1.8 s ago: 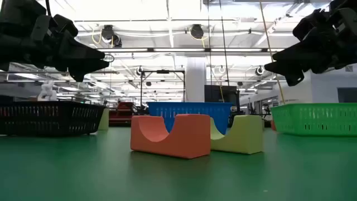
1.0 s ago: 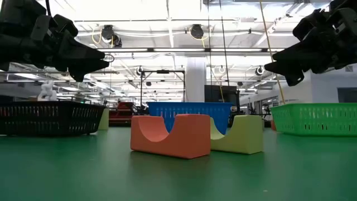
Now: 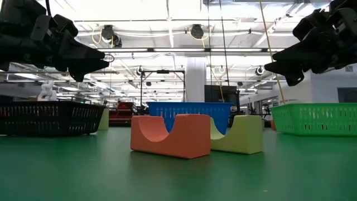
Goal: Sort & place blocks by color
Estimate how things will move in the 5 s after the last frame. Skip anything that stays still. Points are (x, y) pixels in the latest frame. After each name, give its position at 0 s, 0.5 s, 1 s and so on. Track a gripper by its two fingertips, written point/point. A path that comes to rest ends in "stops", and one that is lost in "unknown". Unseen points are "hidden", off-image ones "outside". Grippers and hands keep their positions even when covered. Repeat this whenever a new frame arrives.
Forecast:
robot's right gripper: (276, 72)/(269, 79) (276, 71)/(269, 79) (276, 71)/(269, 79) (273, 55)/(266, 64) (273, 50)/(266, 59) (273, 49)/(266, 58) (273, 50)/(266, 59) (259, 54)/(258, 61) (249, 58)/(252, 61) (269, 89)/(276, 89) (280, 112)/(287, 112)

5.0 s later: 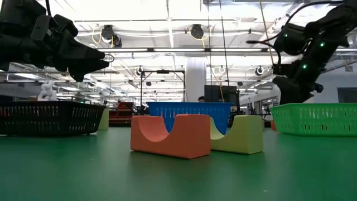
red block: (276, 125) (276, 125) (276, 125) (276, 125) hidden (266, 98) (297, 89) (325, 85) (330, 96) (328, 109) (326, 122)
robot's left gripper: (109, 64)/(105, 56) (109, 64)/(105, 56) (109, 64)/(105, 56) (109, 64)/(105, 56) (109, 64)/(105, 56) (109, 64)/(105, 56) (109, 64)/(105, 56) (109, 64)/(105, 56) (109, 64)/(105, 56) (110, 42)/(106, 33) (110, 40)/(105, 30)
robot's right gripper: (280, 112)/(287, 112) (267, 110)/(281, 113) (270, 122)/(285, 123) (270, 129)/(282, 129) (273, 129)/(279, 129) (258, 105)/(263, 107) (272, 76)/(274, 84) (325, 94)/(322, 103) (328, 93)/(321, 105) (301, 102)/(298, 109) (270, 80)/(266, 87)

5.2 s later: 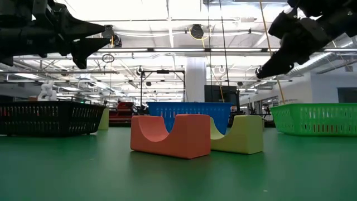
light green block: (103, 119) (103, 119) (103, 119) (103, 119) (103, 119) (103, 119) (103, 119) (106, 116) (124, 104) (141, 90) (155, 81)
robot's left gripper: (110, 40)/(105, 29) (111, 36)/(106, 24) (121, 40)/(123, 31) (107, 83)/(114, 79) (103, 108)/(110, 107) (108, 104)/(115, 104) (100, 107)/(107, 108) (101, 116)/(108, 117) (111, 113)/(116, 114) (144, 79)/(148, 76) (156, 77)/(160, 74)
robot's right gripper: (261, 71)/(258, 78) (252, 59)/(250, 66) (247, 56)/(247, 62) (245, 58)/(248, 64) (241, 49)/(245, 56) (241, 49)/(245, 56) (241, 49)/(245, 56) (241, 50)/(245, 56) (241, 49)/(245, 56) (241, 49)/(245, 56) (240, 44)/(244, 52)

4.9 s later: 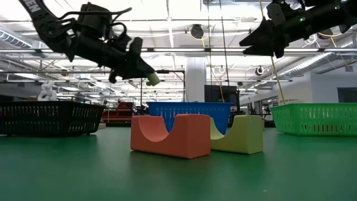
light green block: (152, 78) (167, 94) hidden hidden hidden hidden hidden hidden hidden hidden hidden
flat wooden plank: (99, 126) (99, 126) (99, 126) (99, 126) (99, 126) (101, 127) (102, 127) (103, 127) (105, 127) (110, 120) (132, 95)
robot's left gripper: (151, 75)/(155, 72) (167, 89)/(172, 87) (167, 97)/(176, 94) (160, 95)/(171, 91) (103, 110)/(117, 112) (83, 121)/(99, 124) (92, 123)/(108, 124) (101, 122)/(117, 120) (97, 128)/(114, 127) (105, 128)/(113, 129) (151, 85)/(156, 83)
robot's right gripper: (240, 45)/(244, 53) (240, 44)/(244, 52) (240, 45)/(244, 52) (240, 45)/(244, 52) (241, 47)/(244, 54) (242, 51)/(246, 58) (242, 51)/(246, 58) (242, 51)/(246, 58) (242, 51)/(246, 58) (242, 50)/(246, 58) (230, 50)/(235, 64)

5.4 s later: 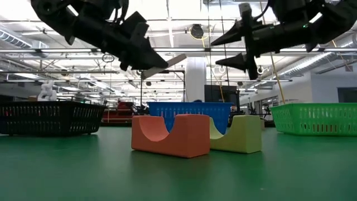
flat wooden plank: (163, 66) (162, 68) (162, 69) (162, 71) (175, 80) hidden hidden hidden hidden hidden hidden
robot's left gripper: (164, 68)/(167, 65) (164, 67)/(167, 65) (163, 70)/(164, 70) (163, 69)/(164, 71) (163, 68)/(166, 68) (165, 63)/(169, 61) (163, 65)/(169, 62) (156, 75)/(159, 67) (101, 83)/(81, 54) outside outside
robot's right gripper: (211, 47)/(215, 64) (189, 48)/(192, 67) (173, 56)/(178, 75) (173, 68)/(174, 71) (187, 70)/(188, 72) (196, 72)/(196, 74) (194, 72)/(197, 82) (198, 42)/(201, 57) (207, 55)/(210, 69) (210, 59)/(214, 73) (209, 57)/(213, 72)

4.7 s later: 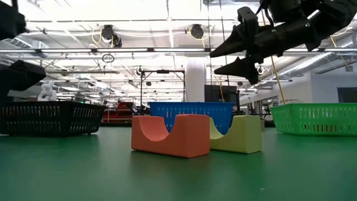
blue block: hidden hidden (6, 77) (73, 78) (71, 92) hidden hidden hidden hidden hidden hidden
thick wooden block: (260, 124) (260, 124) (260, 124) (260, 124) (260, 124) (260, 124) (260, 124) (260, 124) (263, 124) (252, 102) (224, 47)
robot's left gripper: outside outside (18, 81)/outside (115, 62)/(114, 56) (76, 97)/(79, 95) (60, 108)/(66, 105) (62, 105)/(69, 100) (72, 83)/(77, 73) (76, 75)/(81, 65) (105, 47)/(106, 35) (146, 26)/(148, 17)
robot's right gripper: (209, 59)/(214, 73) (209, 57)/(213, 72) (209, 57)/(213, 72) (212, 45)/(216, 60) (227, 75)/(234, 83) (240, 92)/(249, 95) (254, 98)/(267, 101) (252, 115)/(265, 117) (256, 130)/(266, 130) (248, 115)/(253, 116) (211, 42)/(212, 48)

